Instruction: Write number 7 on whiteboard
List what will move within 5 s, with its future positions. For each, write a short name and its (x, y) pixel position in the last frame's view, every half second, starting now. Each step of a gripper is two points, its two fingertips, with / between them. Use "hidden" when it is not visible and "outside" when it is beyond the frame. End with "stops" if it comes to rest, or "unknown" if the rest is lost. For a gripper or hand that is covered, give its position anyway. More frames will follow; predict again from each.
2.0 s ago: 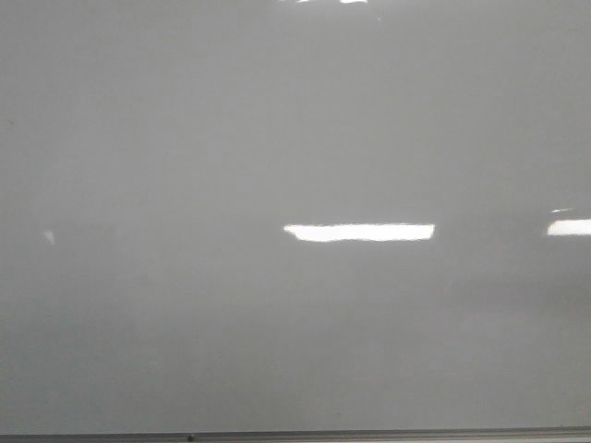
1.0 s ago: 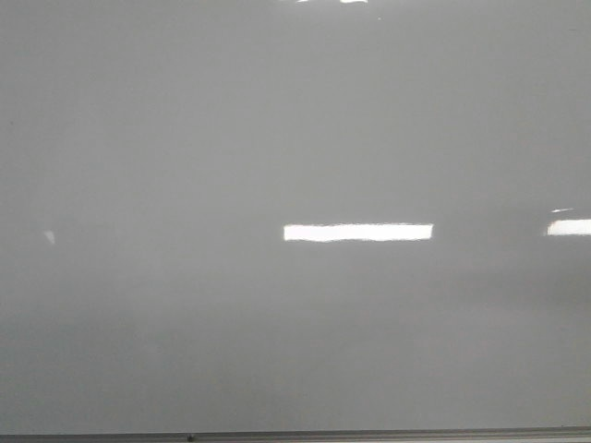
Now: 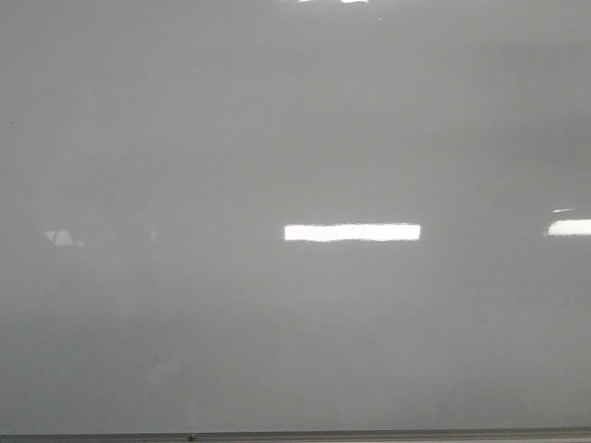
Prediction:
white marker with taped red magnet: hidden hidden hidden hidden hidden hidden hidden hidden hidden (86, 41) (202, 105)
left gripper: outside outside outside outside outside outside outside outside outside (37, 142)/(58, 117) (119, 223)/(150, 190)

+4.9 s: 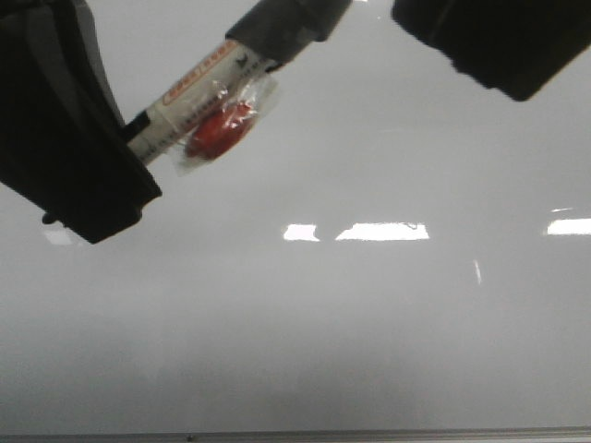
white marker with taped red magnet: (199, 104) (211, 105) (213, 105) (269, 108) (402, 61) (423, 34) (359, 50) (388, 71) (387, 144) (376, 136) (406, 85)
left gripper: (115, 221)/(146, 189) (129, 226)/(162, 194) (129, 225)/(161, 192) (106, 168)/(143, 115) outside outside outside outside outside outside (248, 111)/(282, 60)
right gripper: (494, 81)/(420, 32) (318, 101)/(272, 68) (295, 76)/(261, 48) (340, 83)/(307, 56) (452, 55)/(433, 31) (454, 35)/(445, 15) (378, 48)/(374, 31) (404, 75)/(400, 57) (405, 163)/(407, 143) (432, 170)/(419, 133) (506, 129)/(473, 81)

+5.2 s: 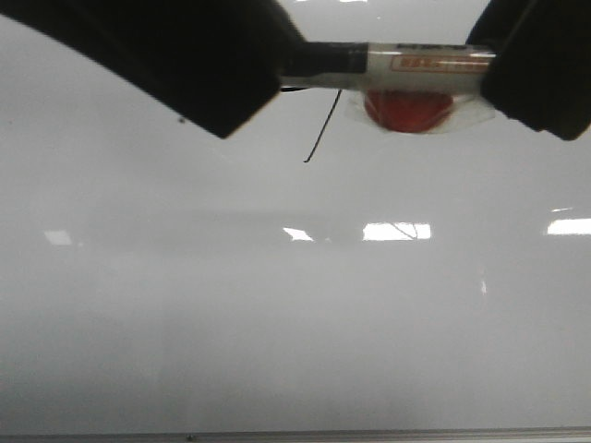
left gripper: (248, 111)/(282, 60) (342, 145)/(377, 99) (344, 142)/(379, 100) outside outside outside outside outside outside outside outside

